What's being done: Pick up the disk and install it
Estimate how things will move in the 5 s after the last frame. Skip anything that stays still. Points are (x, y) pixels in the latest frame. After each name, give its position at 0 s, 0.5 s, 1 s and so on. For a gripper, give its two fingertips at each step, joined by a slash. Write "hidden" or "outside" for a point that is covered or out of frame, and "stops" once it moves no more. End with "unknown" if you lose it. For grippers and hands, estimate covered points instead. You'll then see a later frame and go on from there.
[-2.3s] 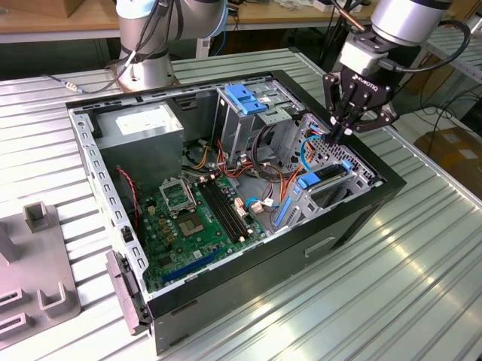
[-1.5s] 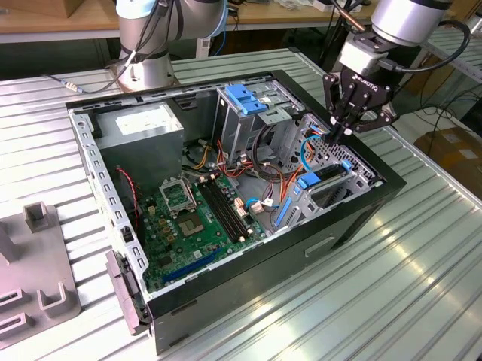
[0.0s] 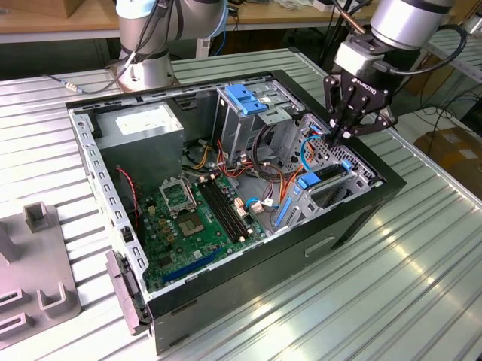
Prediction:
black SATA power connector: (328, 143) (333, 149) (334, 154) (332, 156) (332, 158) (332, 159) (331, 160) (332, 161) stops
gripper: (335, 139)/(337, 141) (337, 145)/(340, 147) (336, 149)/(340, 151) (335, 151)/(338, 154) (334, 152)/(336, 155) (333, 154)/(336, 156) (334, 155)/(337, 158) stops

